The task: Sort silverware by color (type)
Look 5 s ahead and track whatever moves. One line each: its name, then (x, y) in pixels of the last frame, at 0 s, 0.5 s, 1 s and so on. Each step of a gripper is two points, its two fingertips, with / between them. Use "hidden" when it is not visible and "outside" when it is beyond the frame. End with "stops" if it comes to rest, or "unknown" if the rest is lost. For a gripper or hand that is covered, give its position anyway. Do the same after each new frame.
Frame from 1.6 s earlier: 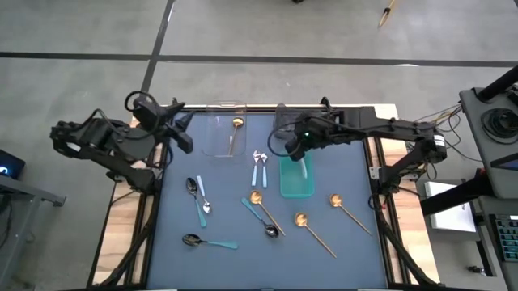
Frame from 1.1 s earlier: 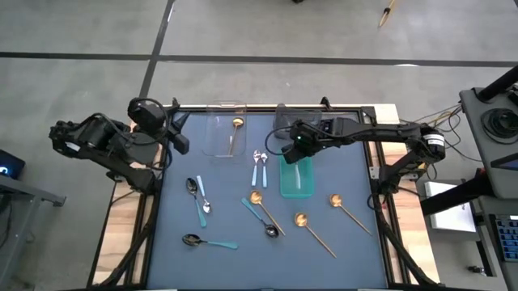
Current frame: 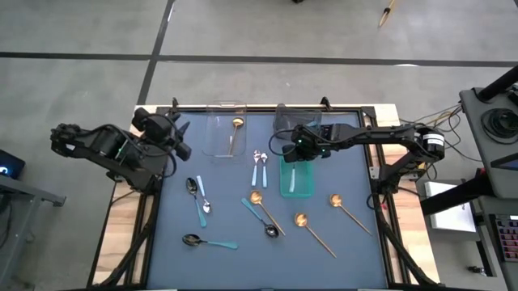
robot's left gripper: (182, 115)/(189, 121) (183, 116)/(190, 122) (183, 116)/(191, 122) (183, 116)/(191, 122) (183, 116)/(191, 122) (184, 116)/(191, 122) (187, 122)/(194, 128) (195, 131)/(201, 136) (211, 164)/(217, 169) (198, 184)/(205, 187) (190, 190)/(194, 191)
robot's right gripper: (295, 157)/(295, 157) (293, 155)/(293, 155) (293, 155)/(293, 155) (294, 156)/(294, 156) (293, 157)/(294, 156) (291, 157)/(296, 156) (284, 149)/(288, 148) (282, 141)/(286, 139) (284, 137)/(287, 133) (294, 141)/(297, 137) (289, 136)/(291, 132)

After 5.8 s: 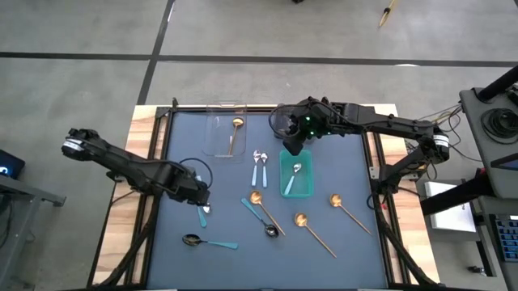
black spoon with teal handle: (196, 200) (196, 200) (196, 200) (197, 200) (197, 200) (197, 200) (194, 201) (207, 176) (226, 143) (236, 134) (244, 132)
robot's left gripper: (186, 198)/(193, 200) (188, 200)/(196, 201) (192, 201)/(200, 202) (196, 202)/(202, 202) (197, 202)/(200, 202) (196, 202)/(199, 202) (193, 201)/(193, 201) (207, 177)/(207, 177) (224, 133)/(224, 133) (231, 123)/(231, 123) (251, 125)/(251, 125)
robot's right gripper: (286, 133)/(288, 129) (286, 133)/(288, 129) (286, 132)/(289, 128) (286, 132)/(289, 128) (286, 132)/(289, 128) (286, 132)/(289, 128) (286, 132)/(289, 128) (281, 133)/(283, 129) (260, 135)/(262, 130) (254, 124)/(256, 118) (252, 117)/(256, 108)

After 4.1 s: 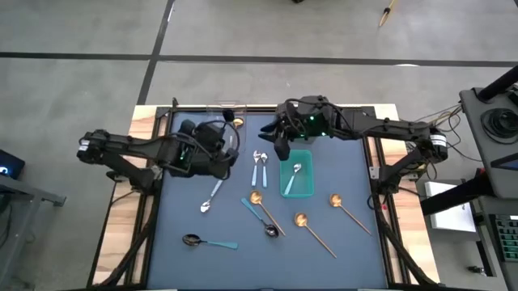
black spoon with teal handle: (230, 137) (238, 134) (246, 131) (253, 131) (259, 133) (272, 142) (279, 146) stops
robot's left gripper: (223, 127)/(223, 127) (235, 122)/(235, 122) (253, 125)/(253, 125) (256, 125)/(256, 125) (254, 130)/(258, 135) (254, 135)/(256, 141) (270, 130)/(272, 139) (273, 135)/(276, 146) (273, 132)/(276, 141) (278, 134)/(280, 142) (278, 136)/(278, 136)
robot's right gripper: (259, 135)/(260, 131) (254, 123)/(257, 115) (252, 117)/(256, 108) (255, 110)/(255, 110) (261, 111)/(261, 111) (273, 138)/(274, 138) (271, 146)/(271, 146) stops

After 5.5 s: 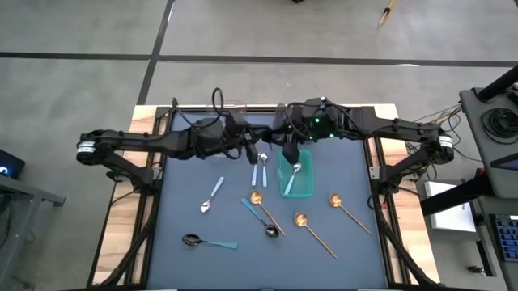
black spoon with teal handle: (277, 147) (273, 140) (269, 132) (268, 129) (274, 128) (286, 119) (291, 110) (292, 105) (300, 109) (299, 115) (296, 119)
robot's left gripper: (269, 127)/(269, 127) (252, 116)/(252, 116) (259, 109)/(259, 109) (262, 107)/(262, 107) (260, 108)/(263, 109) (238, 95)/(247, 101) (211, 84)/(220, 91) (206, 83)/(215, 90) (195, 71)/(206, 77) (195, 67)/(205, 71) (194, 66)/(205, 70)
robot's right gripper: (269, 140)/(271, 133) (271, 130)/(275, 123) (264, 133)/(267, 126) (265, 130)/(265, 129) (269, 131)/(269, 131) (284, 121)/(284, 121) (271, 108)/(271, 108) (286, 108)/(286, 108) (297, 114)/(297, 114) (291, 118)/(291, 118) (292, 125)/(292, 125)

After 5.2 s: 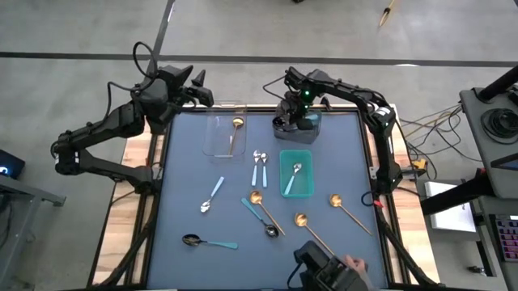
robot's left gripper: (194, 66)/(204, 70) (194, 66)/(204, 70) (194, 67)/(204, 71) (194, 67)/(204, 71) (194, 67)/(204, 71) (193, 67)/(204, 70) (193, 67)/(204, 71) (197, 77)/(207, 81) (207, 103)/(214, 109) (205, 115)/(212, 121) (214, 113)/(221, 118)
robot's right gripper: (289, 123)/(289, 123) (289, 124)/(289, 124) (292, 125)/(292, 125) (292, 125)/(292, 125) (291, 127)/(291, 127) (290, 127)/(290, 126) (289, 124)/(288, 120) (286, 110)/(287, 108) (282, 116)/(283, 116) (282, 157)/(283, 157) (296, 196)/(297, 194)

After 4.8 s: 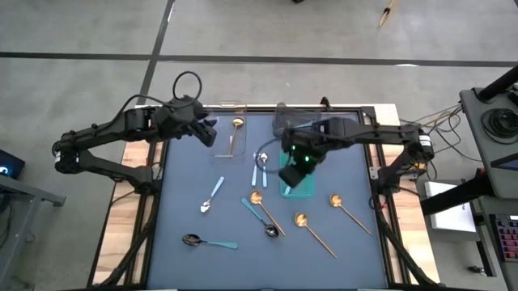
gold spoon: (312, 232) (312, 232) (312, 232) (312, 232) (312, 232) (312, 232) (308, 223) (302, 210) (290, 181) (284, 168) (284, 167)
robot's left gripper: (209, 115)/(216, 120) (221, 117)/(227, 121) (224, 129)/(230, 134) (224, 130)/(230, 135) (224, 130)/(230, 135) (224, 130)/(230, 134) (223, 129)/(229, 134) (224, 129)/(230, 134) (257, 143)/(261, 152) (278, 152)/(283, 161) (282, 149)/(288, 157)
robot's right gripper: (291, 181)/(292, 180) (307, 213)/(309, 212) (318, 226)/(320, 225) (315, 233)/(317, 232) (311, 233)/(317, 228) (308, 233)/(312, 230) (310, 230)/(310, 230) (296, 205)/(296, 205) (285, 171)/(285, 171) (283, 164)/(283, 164) (282, 162)/(282, 162)

